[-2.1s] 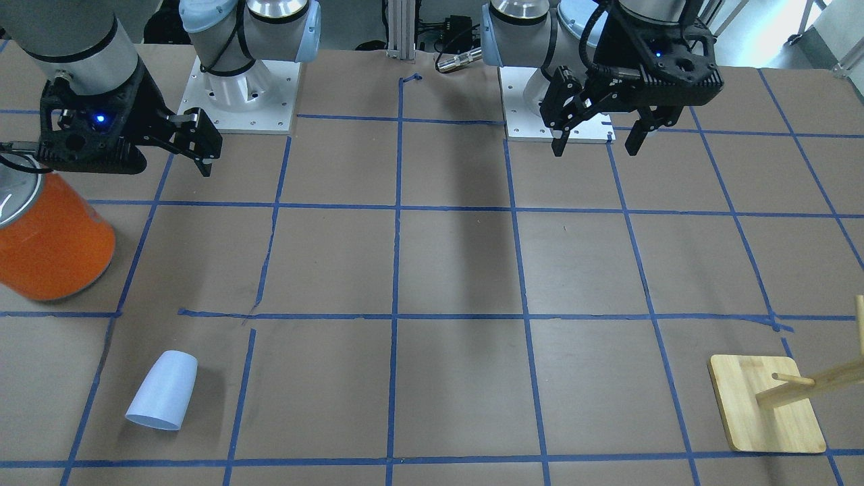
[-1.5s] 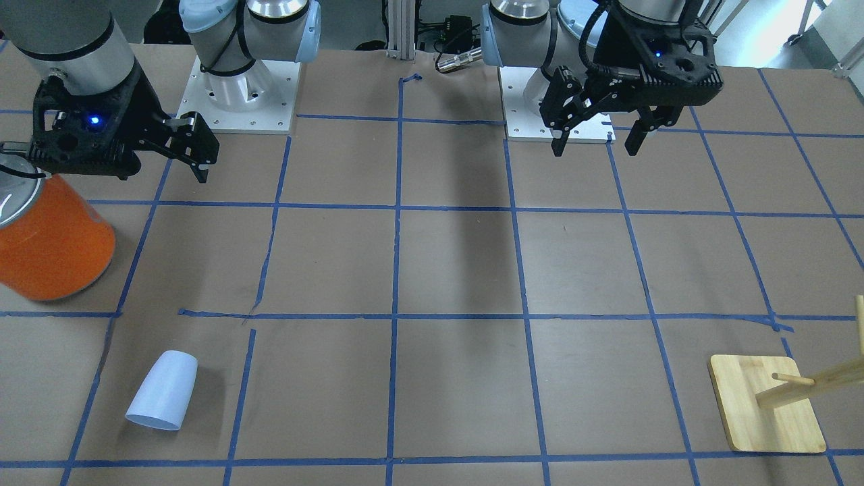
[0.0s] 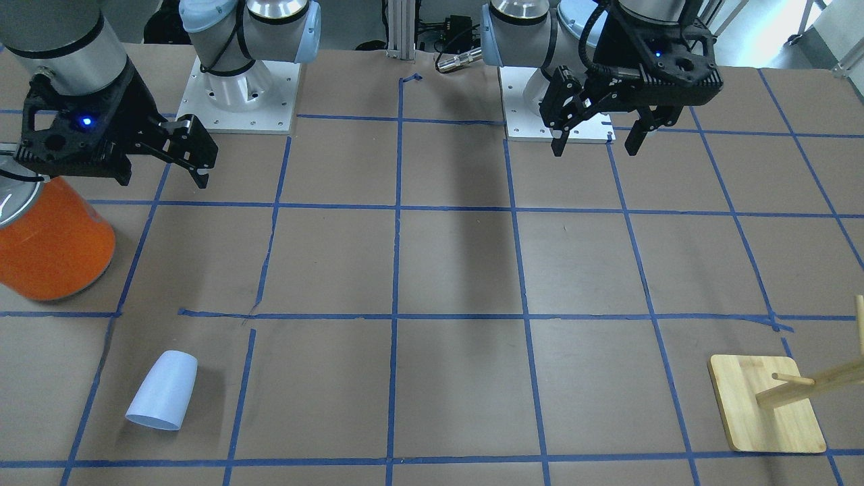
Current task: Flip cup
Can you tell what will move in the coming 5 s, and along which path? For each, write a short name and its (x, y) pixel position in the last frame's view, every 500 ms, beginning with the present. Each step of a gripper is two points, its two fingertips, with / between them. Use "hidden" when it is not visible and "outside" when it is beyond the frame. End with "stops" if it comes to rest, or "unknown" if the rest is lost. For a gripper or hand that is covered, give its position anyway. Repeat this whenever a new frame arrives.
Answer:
light blue cup: (163, 390) (163, 390) (163, 390) (163, 390) (163, 390) (163, 390) (173, 391) (237, 395) (300, 398) (359, 383) (414, 358)
robot's right gripper: (204, 183)/(133, 180) (191, 185)/(119, 180) (185, 235)/(115, 230) (171, 335)/(108, 329) (182, 386)/(124, 380) (190, 406)/(134, 400) (188, 408)/(141, 402) (195, 405)/(143, 409) (305, 392)/(260, 425) (397, 359)/(389, 403) (439, 334)/(443, 375)

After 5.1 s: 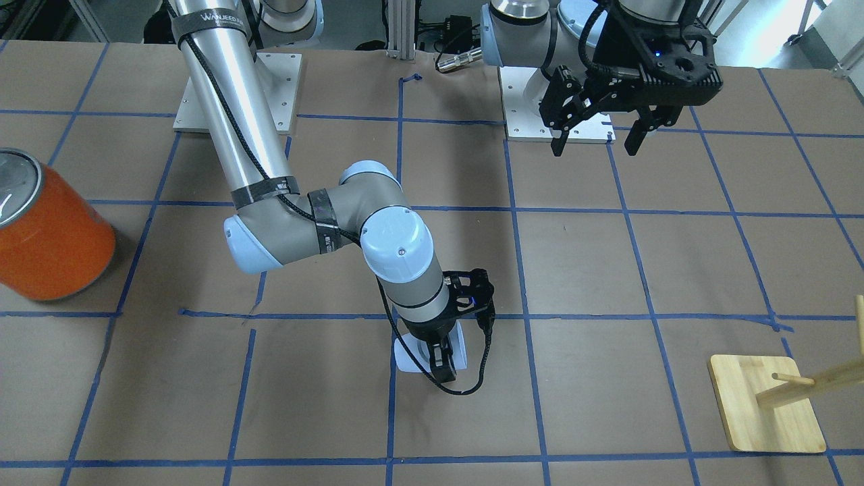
light blue cup: (431, 351) (438, 344) (446, 341) (454, 341) stops
robot's left gripper: (625, 153)/(558, 154) (625, 153)/(558, 154) (625, 152)/(558, 154) (626, 152)/(559, 153) (628, 153)/(562, 155) (625, 165)/(560, 165) (585, 226)/(530, 218) (530, 287)/(487, 276) (498, 315)/(461, 304) (487, 333)/(453, 321) (471, 330)/(440, 321)
robot's right gripper: (444, 331)/(449, 371) (453, 324)/(460, 363) (455, 315)/(462, 361) (453, 304)/(454, 353) (392, 281)/(350, 321) (278, 250)/(211, 268) (214, 186)/(136, 189) (200, 174)/(124, 173) (192, 182)/(117, 179) stops

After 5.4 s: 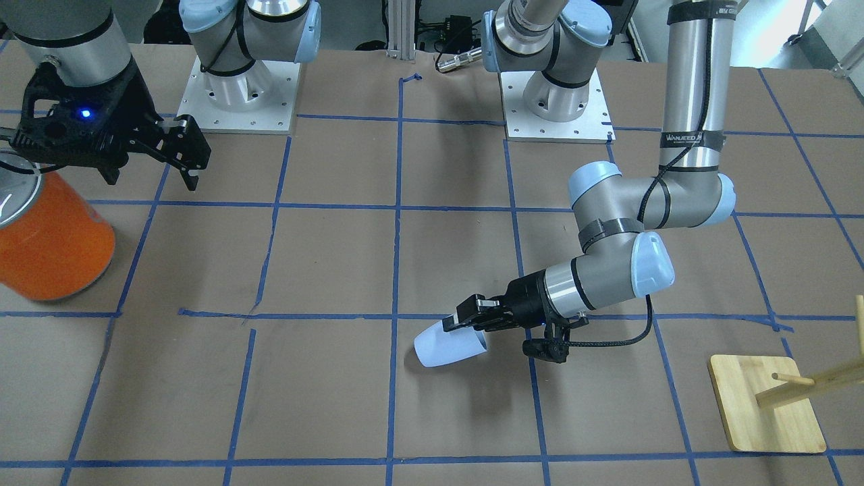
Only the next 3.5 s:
light blue cup: (451, 344) (487, 351) (523, 357) (554, 365) (579, 374) (604, 383) (614, 385) (617, 383)
robot's left gripper: (453, 329)/(441, 325) (443, 322)/(442, 322) (486, 335)/(484, 335) (569, 344)/(566, 344) (603, 362)/(600, 361) (603, 366)/(596, 365) (630, 348)/(585, 342) (626, 281)/(574, 274)
robot's right gripper: (193, 186)/(119, 180) (206, 184)/(134, 181) stops

